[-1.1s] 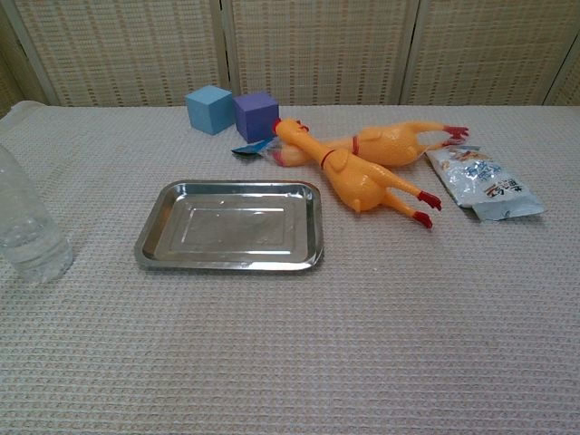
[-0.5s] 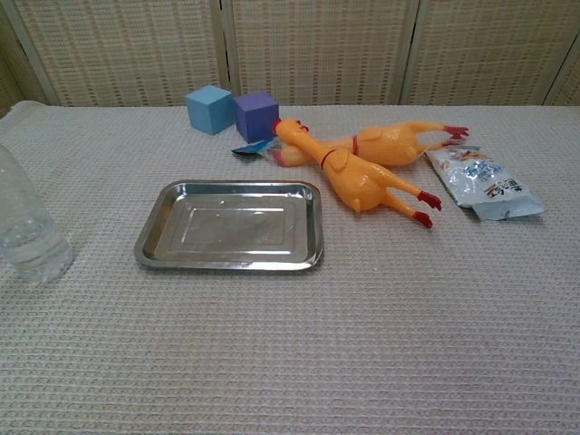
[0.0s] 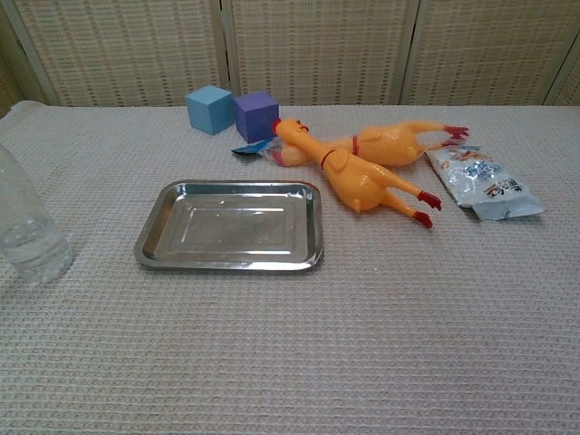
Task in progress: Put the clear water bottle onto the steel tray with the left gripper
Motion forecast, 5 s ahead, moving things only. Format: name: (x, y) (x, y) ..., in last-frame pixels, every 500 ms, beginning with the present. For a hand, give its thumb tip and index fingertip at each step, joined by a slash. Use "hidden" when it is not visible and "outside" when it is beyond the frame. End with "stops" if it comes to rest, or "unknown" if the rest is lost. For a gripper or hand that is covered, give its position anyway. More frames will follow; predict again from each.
clear water bottle: (18, 210) (18, 209) (21, 196) (22, 196) (19, 199) (14, 202) (14, 159) (24, 164) (54, 201) (3, 163) (39, 147)
left robot hand: outside outside (19, 225)/(26, 153) (28, 227)/(39, 169) (24, 225)/(42, 181) (16, 217)/(33, 178) (9, 170)/(26, 131) (24, 185)/(47, 137) (61, 233)/(91, 182) outside (45, 178)/(73, 116)

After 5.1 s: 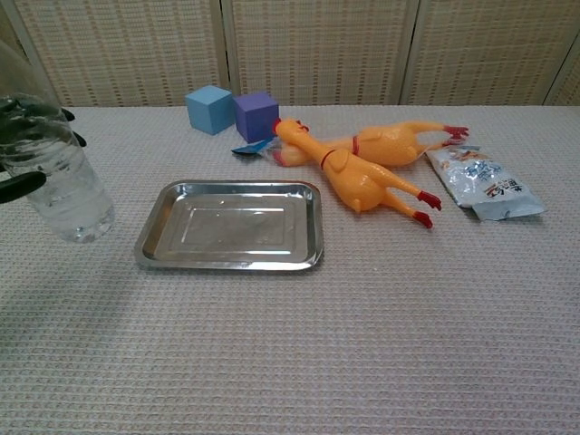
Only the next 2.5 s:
clear water bottle: (43, 145) (112, 114) (174, 121) (207, 155) (198, 172) (191, 170)
left robot hand: (45, 178)/(73, 116) (124, 142)/(144, 93) (188, 154)/(200, 103) (219, 192)/(227, 139) (209, 208)/(211, 149) (197, 210)/(196, 137)

